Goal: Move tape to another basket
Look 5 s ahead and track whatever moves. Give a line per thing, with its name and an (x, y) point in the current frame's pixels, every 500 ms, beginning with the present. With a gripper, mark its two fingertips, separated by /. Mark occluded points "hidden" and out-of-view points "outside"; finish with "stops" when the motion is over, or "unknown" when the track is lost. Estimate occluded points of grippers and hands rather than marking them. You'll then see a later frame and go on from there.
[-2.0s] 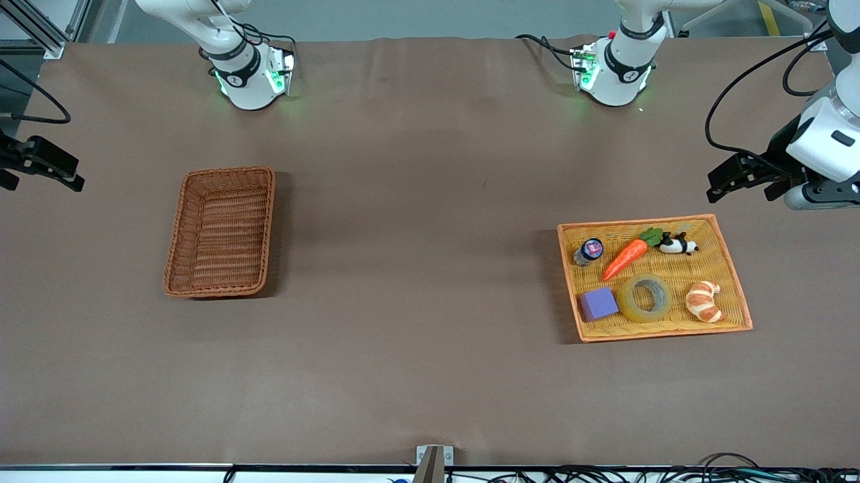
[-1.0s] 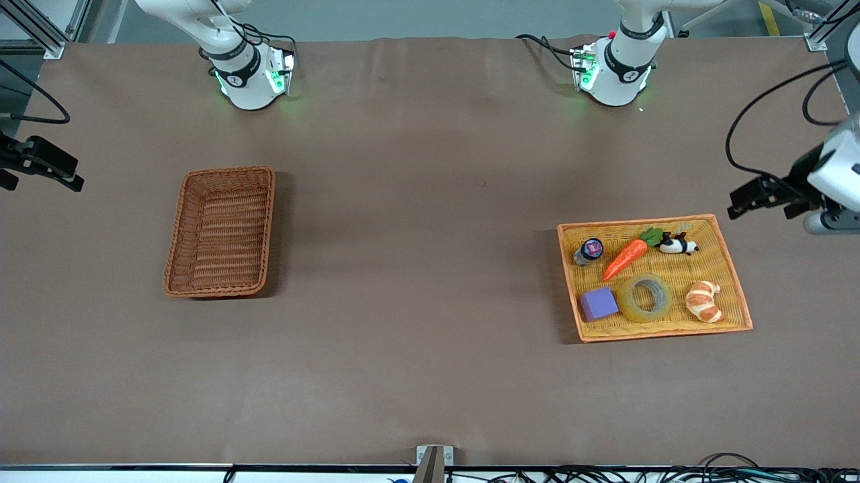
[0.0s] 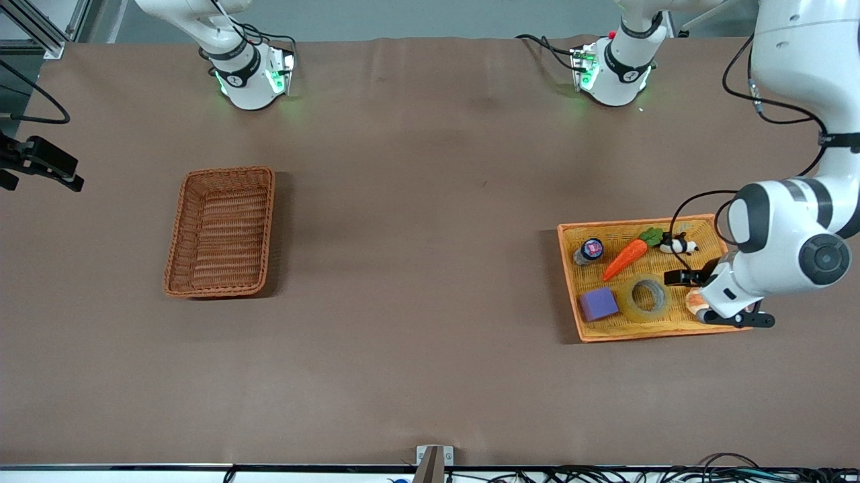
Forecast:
yellowish tape roll: (644, 298) (644, 298) (644, 298) (645, 299) (659, 311) (620, 288) (508, 254) (429, 238) (380, 245) stops
robot's left gripper: (668, 282)/(708, 284) (653, 292)/(690, 294) (650, 296)/(680, 298) (655, 304)/(668, 304) (676, 313)/(685, 314) (646, 293)/(656, 294) (524, 257)/(533, 257) (442, 242)/(451, 244) (395, 246)/(403, 248) (390, 244)/(398, 246) (385, 240)/(395, 243)

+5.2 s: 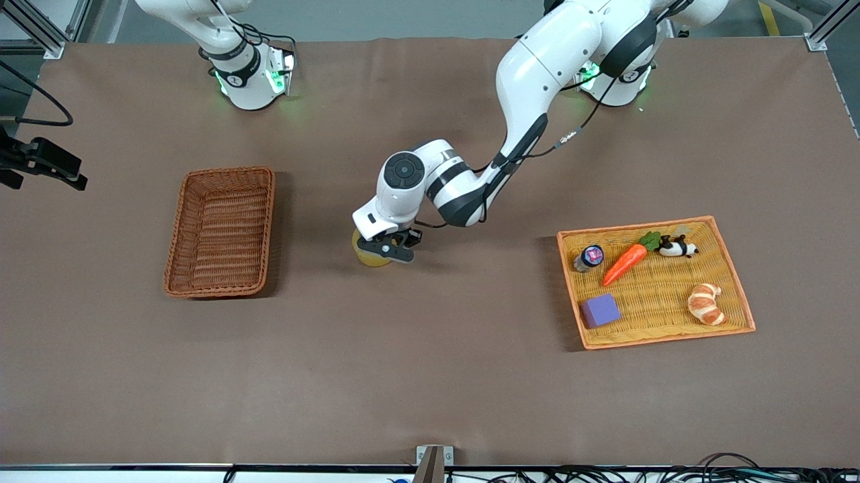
yellowish tape roll: (375, 244) (375, 244) (375, 244) (375, 244) (375, 244) (376, 244) (376, 246) (359, 247) (251, 246) (205, 240) (225, 234)
robot's left gripper: (380, 241)/(395, 245) (395, 252)/(433, 256) (521, 271)/(570, 268) (635, 248)/(689, 246) (697, 220)/(752, 215) (711, 210)/(765, 207) (702, 205)/(756, 203) (689, 202)/(744, 204) (701, 205)/(756, 207) (695, 185)/(749, 188) (701, 175)/(751, 177)
robot's right gripper: (22, 183)/(82, 185) (47, 187)/(106, 186) (208, 232)/(256, 227) (320, 235)/(358, 229) (332, 250)/(367, 244) (338, 253)/(371, 248) (351, 254)/(365, 252) (337, 250)/(346, 250) (194, 251)/(205, 251) (177, 246)/(187, 245) (200, 240)/(209, 239)

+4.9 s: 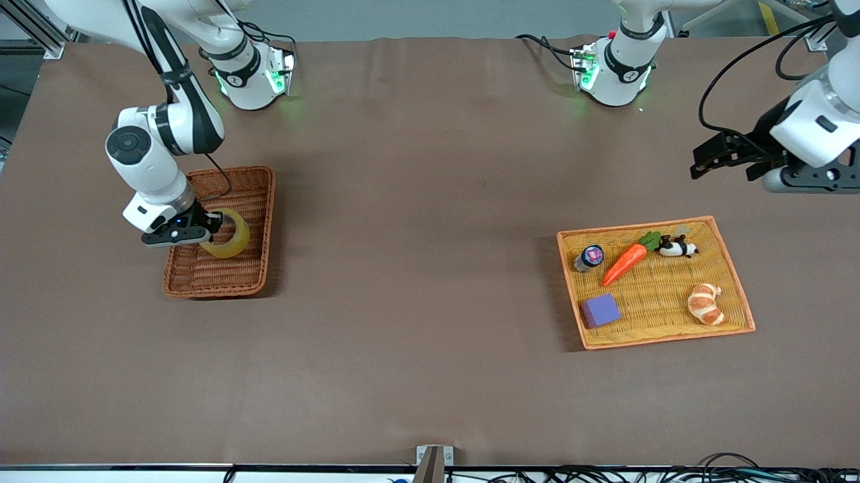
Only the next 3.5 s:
robot's left gripper: (693, 175)/(745, 176) (727, 196)/(781, 200) (731, 221)/(790, 224) (733, 214)/(790, 214) (712, 189)/(768, 190) (718, 190)/(774, 190) (723, 190)/(779, 190) (729, 190)/(785, 190)
robot's right gripper: (199, 240)/(208, 239) (190, 242)/(211, 239) (129, 242)/(175, 241) (71, 208)/(126, 211) (5, 165)/(65, 171) (27, 160)/(86, 163) stops

